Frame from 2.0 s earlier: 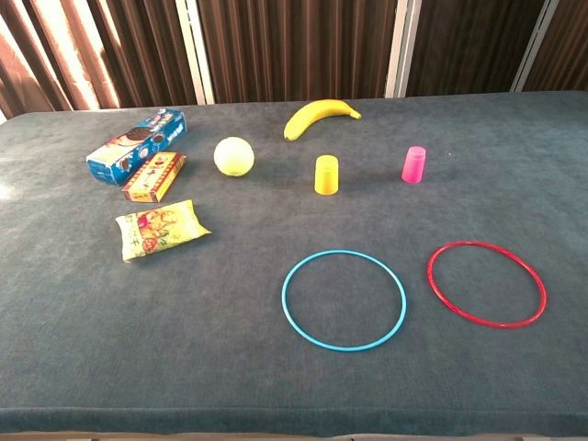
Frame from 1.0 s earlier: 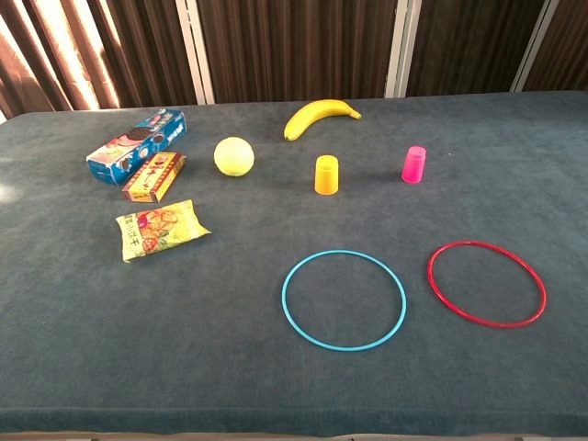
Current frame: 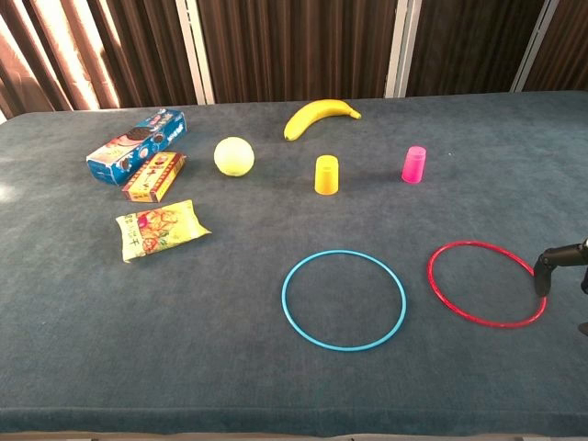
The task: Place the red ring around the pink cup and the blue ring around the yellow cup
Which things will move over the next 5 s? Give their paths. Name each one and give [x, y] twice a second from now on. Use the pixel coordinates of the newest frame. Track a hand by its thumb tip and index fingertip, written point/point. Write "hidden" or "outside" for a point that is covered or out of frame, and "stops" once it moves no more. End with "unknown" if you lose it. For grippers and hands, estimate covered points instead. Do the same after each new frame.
red ring: [487, 284] [487, 284] [487, 284] [488, 285] [491, 286] [499, 263] [461, 200] [414, 158] [414, 151] [443, 145] [443, 141]
right robot hand: [581, 327]/[542, 294] [550, 319]/[526, 296] [540, 330]/[522, 311] [535, 332]/[522, 317] [535, 329]/[530, 319] [531, 317]/[527, 308] [485, 252]/[482, 243] [429, 203]/[427, 195] [424, 191]/[423, 183] [428, 189]/[428, 182] [434, 186]/[434, 179]

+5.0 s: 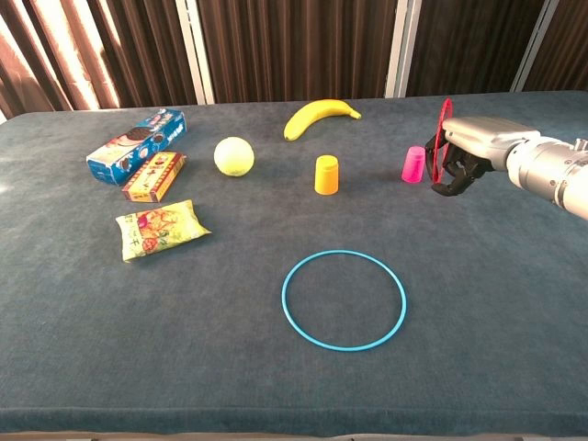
red ring: [443, 141] [391, 181] stops
blue ring: [344, 300] [344, 300] [344, 300] [344, 300] [344, 300] [344, 300] [344, 300] [344, 300] [344, 300] [368, 285] [395, 237]
right robot hand: [434, 186]/[434, 179] [435, 186]/[434, 178] [425, 208]/[419, 190] [441, 296]/[427, 275] [430, 334]/[419, 325] [410, 342]/[400, 333] [409, 340]/[398, 331] [405, 336]/[395, 327] [401, 333]/[394, 324] [403, 332]/[397, 323] [392, 307]/[388, 297]

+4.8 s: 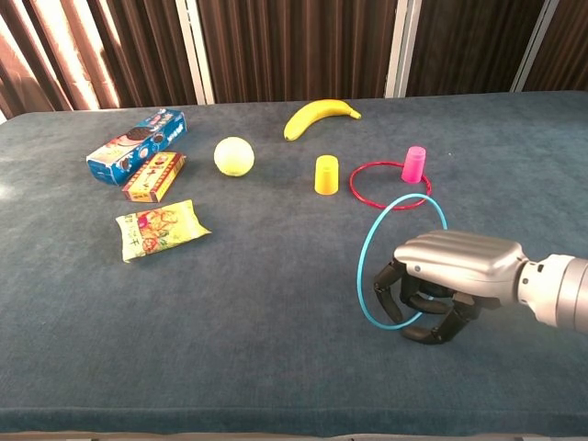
blue ring: [402, 262] [383, 200] [346, 171] [319, 168] [327, 165] [340, 165] [345, 168] [339, 183] [333, 198] stops
right robot hand: [404, 332]/[399, 322] [375, 270]/[373, 261] [340, 231]/[340, 223] [316, 224]/[316, 216] [319, 217]/[320, 209] [323, 213]/[325, 203] [323, 212]/[326, 202] [322, 213]/[323, 202] [320, 217]/[315, 204] [371, 201]/[355, 179] [447, 171]/[425, 138]

